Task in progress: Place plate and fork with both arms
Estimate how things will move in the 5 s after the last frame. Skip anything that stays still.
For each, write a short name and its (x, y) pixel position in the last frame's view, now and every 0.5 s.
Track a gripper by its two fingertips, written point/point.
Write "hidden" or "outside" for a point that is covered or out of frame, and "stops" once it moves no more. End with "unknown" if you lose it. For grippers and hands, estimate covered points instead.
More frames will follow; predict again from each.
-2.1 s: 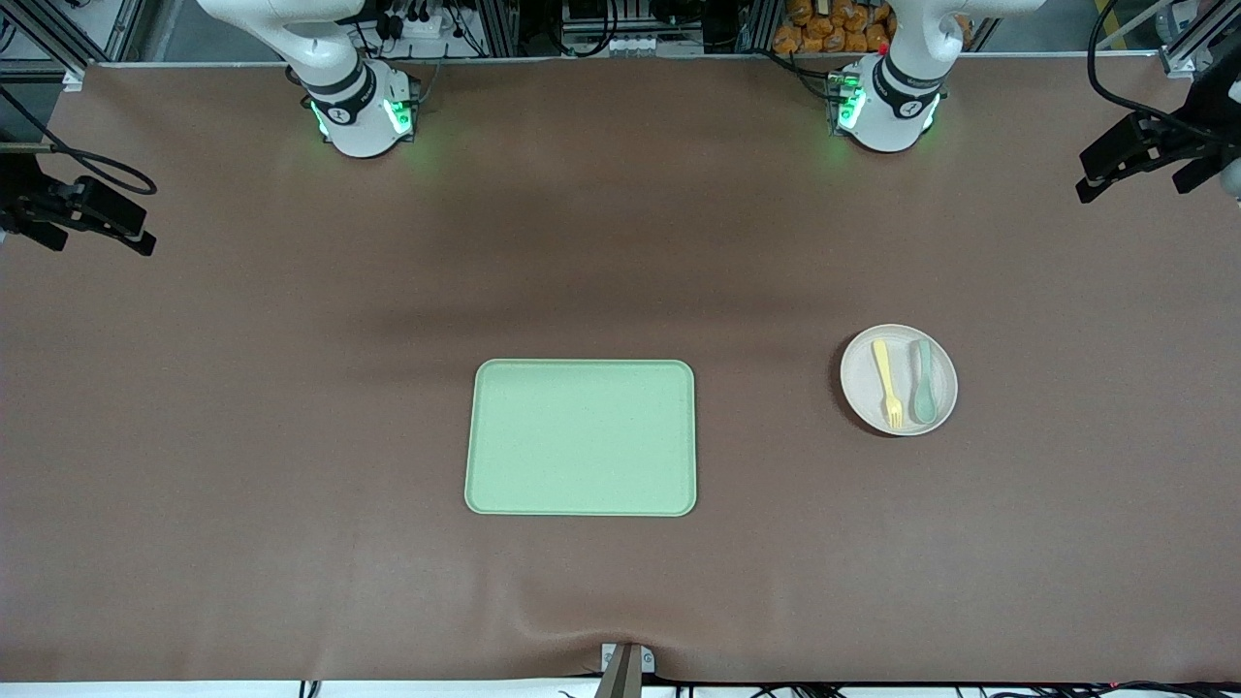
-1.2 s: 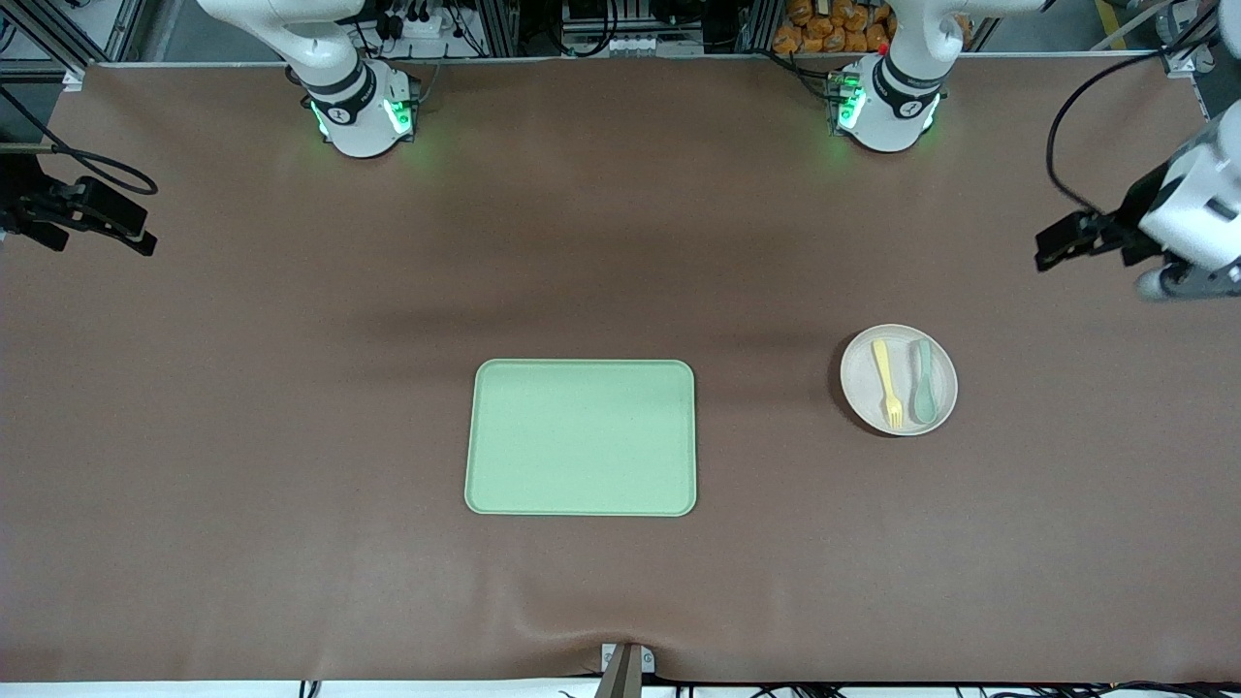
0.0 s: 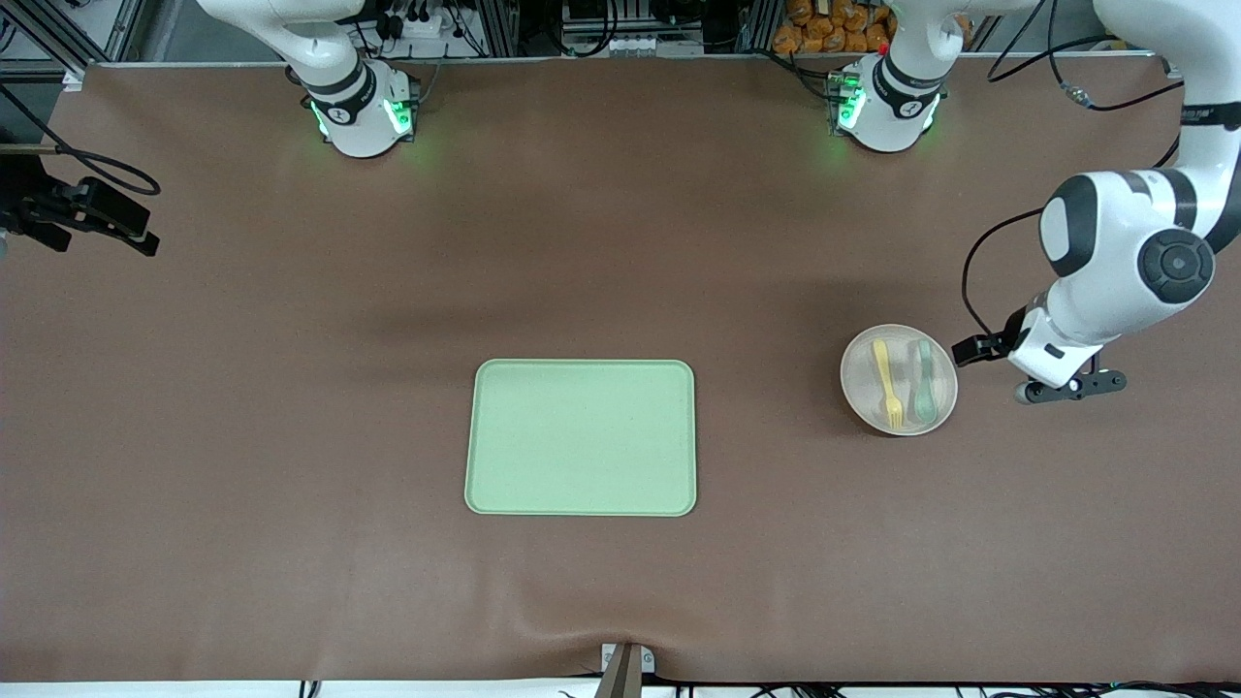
round beige plate: (898, 380) (898, 380) (898, 380) (898, 380) (891, 391) (856, 419) (782, 428) (702, 435) (634, 438) (619, 429) (619, 430)
yellow fork: (888, 384) (888, 384) (888, 384) (888, 384) (880, 395) (846, 421) (774, 430) (695, 437) (628, 440) (613, 431) (613, 432)
pale green spoon: (923, 382) (923, 382) (923, 382) (923, 382) (917, 390) (885, 415) (811, 425) (731, 432) (663, 436) (646, 429) (646, 430)
robot's left gripper: (960, 361)/(1016, 353) (952, 377)/(1002, 365) (943, 381)/(979, 372) (938, 377)/(964, 371) (947, 376)/(952, 374) (911, 400)/(913, 400) (852, 433)/(854, 432) (730, 432)/(732, 431) (684, 423)/(686, 422) (666, 417)/(673, 416) (677, 441)/(720, 438)
robot's right gripper: (71, 244)/(152, 248) (71, 244)/(153, 248) (72, 245)/(153, 248) (72, 245)/(154, 248) (72, 245)/(154, 248) (72, 245)/(154, 248) (72, 245)/(154, 248) (73, 245)/(155, 248) (73, 245)/(155, 248) (74, 245)/(155, 248) (106, 259)/(186, 260)

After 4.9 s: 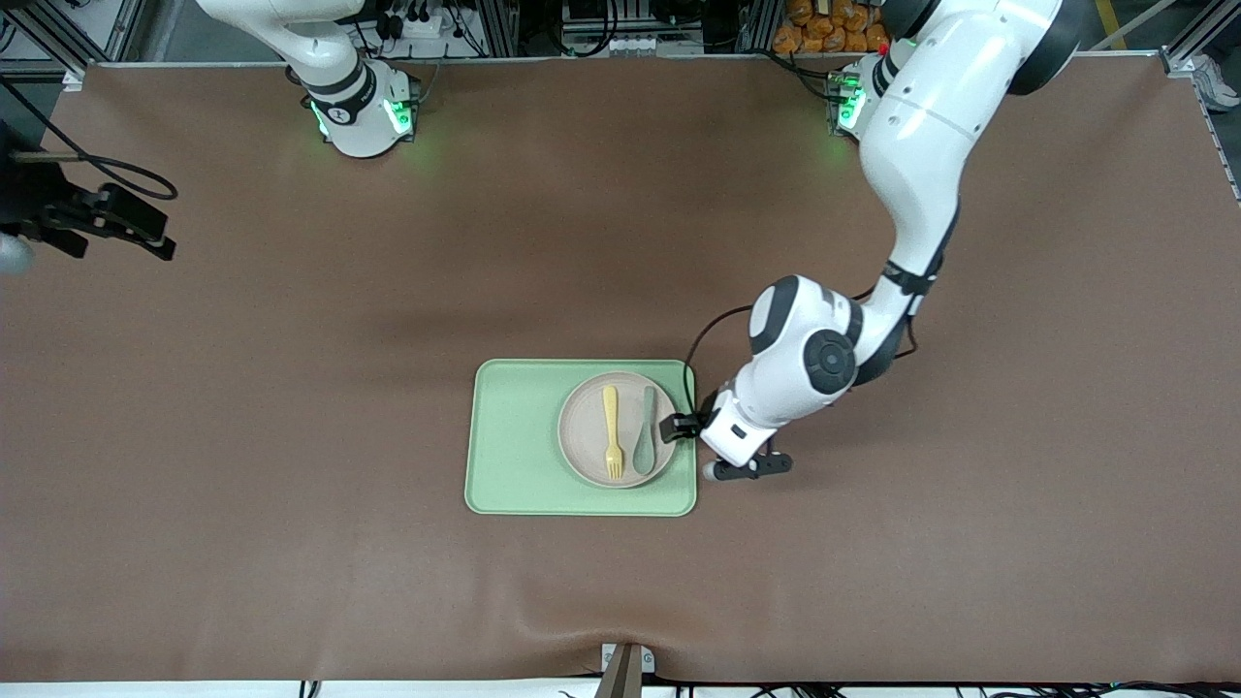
robot's left gripper: (664, 436)/(701, 432) (847, 389)/(915, 382) (988, 277)/(1066, 265) (1045, 274)/(1121, 257) (1044, 288)/(1118, 271) (1048, 306)/(1118, 287) (1063, 305)/(1136, 285) (1054, 305)/(1127, 286) stops
robot's right gripper: (89, 251)/(170, 253) (240, 325)/(314, 315) (372, 378)/(435, 362) (434, 427)/(491, 407) (538, 429)/(586, 400) (557, 442)/(601, 412) (574, 431)/(619, 402) (579, 433)/(623, 404) (591, 423)/(634, 396) (592, 423)/(633, 397) (604, 422)/(615, 415)

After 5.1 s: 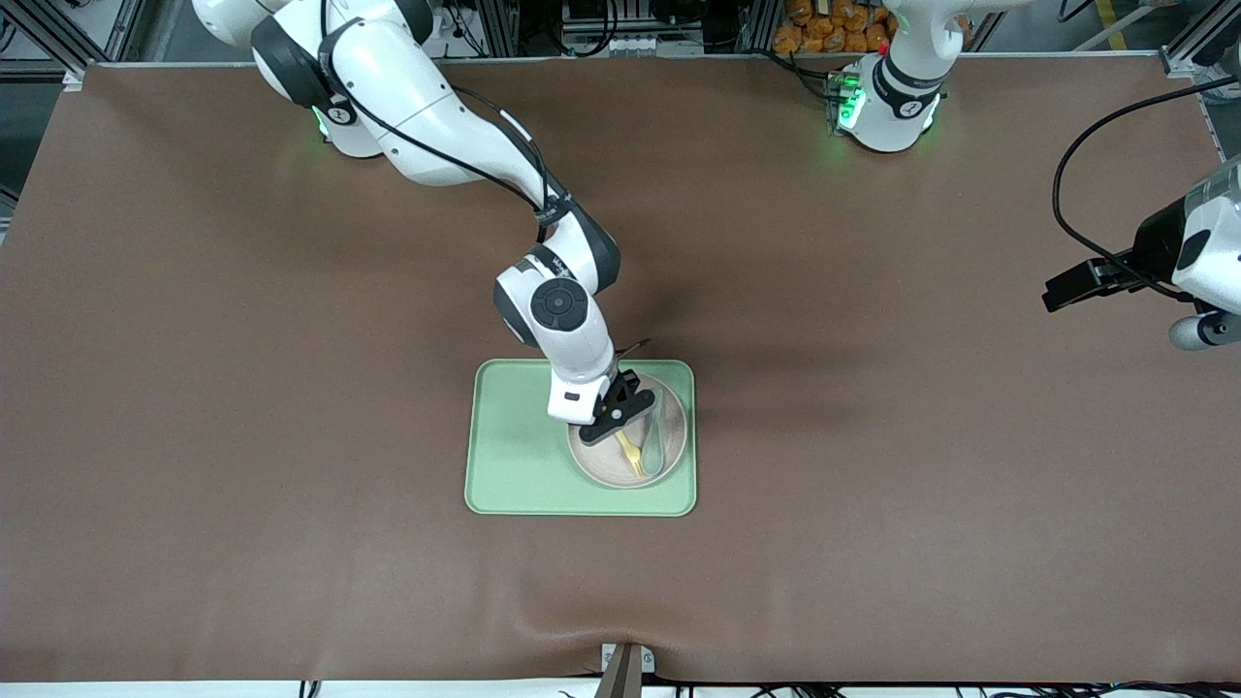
yellow fork: (620, 436) (623, 439) (596, 451) (559, 466) (518, 458) (510, 447) stops
robot's right gripper: (605, 422)/(615, 416) (610, 422)/(615, 419) (604, 423)/(609, 421) (549, 448)/(555, 447) (500, 438)/(506, 437) (505, 427)/(511, 427) (509, 423)/(514, 424) (507, 421)/(518, 421) (487, 422)/(532, 425) (438, 432)/(491, 433) (340, 422)/(398, 421)

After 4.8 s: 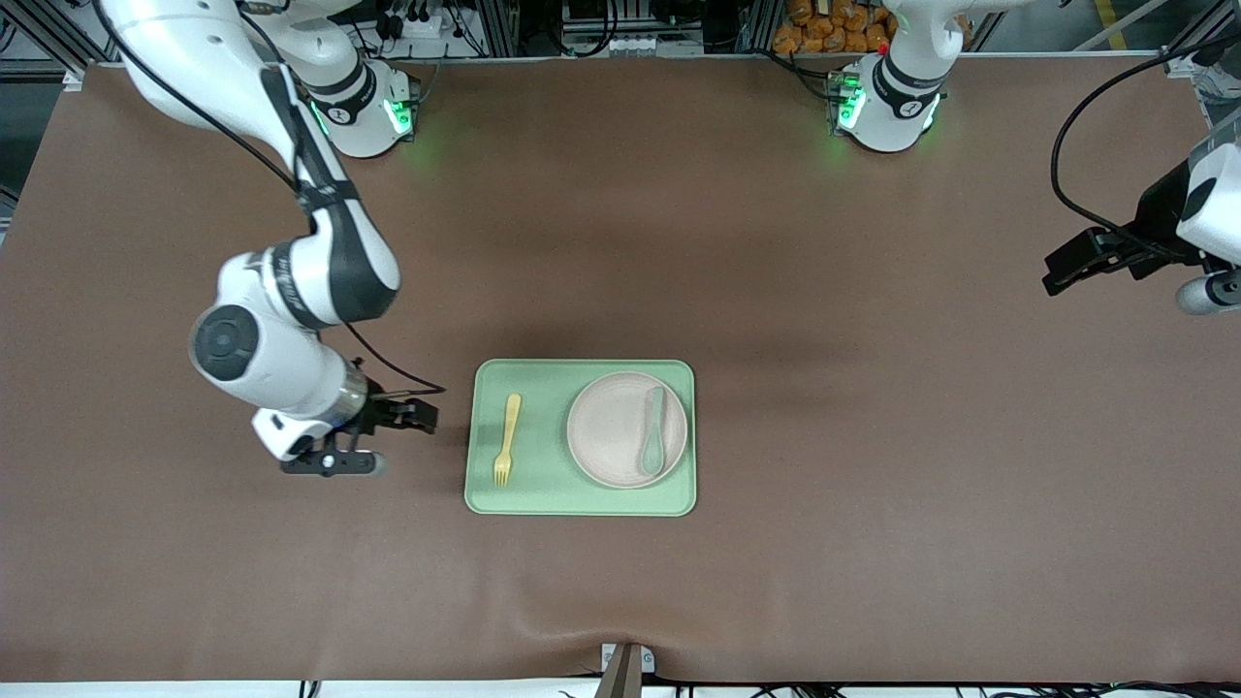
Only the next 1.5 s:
robot's right gripper: (376, 430)/(432, 428) (245, 388)/(310, 386) (102, 308)/(175, 308) (59, 235)/(138, 237)

